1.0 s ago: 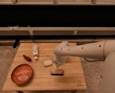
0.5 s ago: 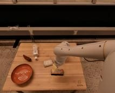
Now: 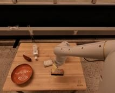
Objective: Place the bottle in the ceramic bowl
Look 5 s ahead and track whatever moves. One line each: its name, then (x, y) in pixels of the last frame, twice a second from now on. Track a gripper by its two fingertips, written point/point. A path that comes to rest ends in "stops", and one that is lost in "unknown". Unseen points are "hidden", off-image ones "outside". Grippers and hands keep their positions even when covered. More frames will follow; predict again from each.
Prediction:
robot's right gripper: (62, 65)/(53, 74) (62, 65)/(53, 74) (62, 65)/(53, 74) (62, 65)/(53, 74) (62, 65)/(53, 74) (58, 62)/(49, 70) (49, 56)/(40, 63) (44, 51)/(35, 57) (41, 50)/(31, 55) (39, 50)/(29, 55) (39, 50)/(30, 55)

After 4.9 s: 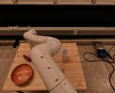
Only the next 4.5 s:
clear plastic bottle with white cap: hidden hidden (39, 52) (40, 53) (37, 56) (32, 62) (27, 68) (23, 70) (22, 72) (23, 73)
robot's right gripper: (39, 50)/(30, 55) (39, 51)/(30, 55) (40, 54)/(37, 56) (40, 55)/(39, 55) (38, 59)/(38, 59) (34, 67)/(34, 67) (29, 71)/(29, 72) (26, 69)/(24, 76) (26, 67)/(22, 81) (26, 68)/(22, 82)

